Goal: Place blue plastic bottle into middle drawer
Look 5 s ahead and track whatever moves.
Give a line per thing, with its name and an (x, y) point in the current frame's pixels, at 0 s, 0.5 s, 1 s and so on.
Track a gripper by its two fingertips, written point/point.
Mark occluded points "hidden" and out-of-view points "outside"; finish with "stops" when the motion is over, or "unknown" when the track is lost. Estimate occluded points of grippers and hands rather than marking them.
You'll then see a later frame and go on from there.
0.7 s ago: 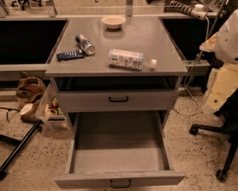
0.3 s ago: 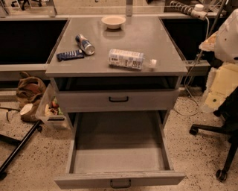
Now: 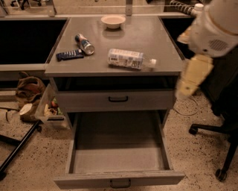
clear plastic bottle with blue label: (131, 60) (131, 60) (131, 60) (131, 60) (131, 60) (131, 60) (131, 59) (131, 58) (135, 58) (141, 62) (150, 72)
robot gripper with yellow fingers: (181, 97)/(178, 40) (149, 77)/(149, 46) (138, 70)/(139, 48) (132, 68)/(135, 47) (129, 68)/(132, 48) (127, 68)/(131, 49) (126, 66)/(130, 50) (126, 65)/(129, 51) (129, 64)/(133, 51) (135, 67)/(139, 53) (142, 78)/(148, 63)

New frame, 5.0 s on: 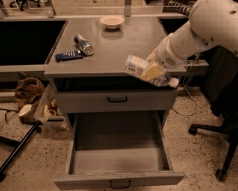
clear plastic bottle with blue label: (150, 72) (153, 91) (156, 109) (155, 115) (148, 127) (141, 139) (133, 150) (127, 157) (122, 150) (117, 145) (116, 146)
robot gripper with yellow fingers: (142, 78)/(148, 63) (145, 96)/(151, 82) (147, 115)/(153, 101) (146, 119)/(152, 107) (141, 132)/(147, 119) (134, 143)/(140, 131) (127, 154)/(133, 143) (121, 159)/(128, 149) (116, 153)/(123, 144) (111, 148)/(117, 140) (110, 149)/(116, 141)

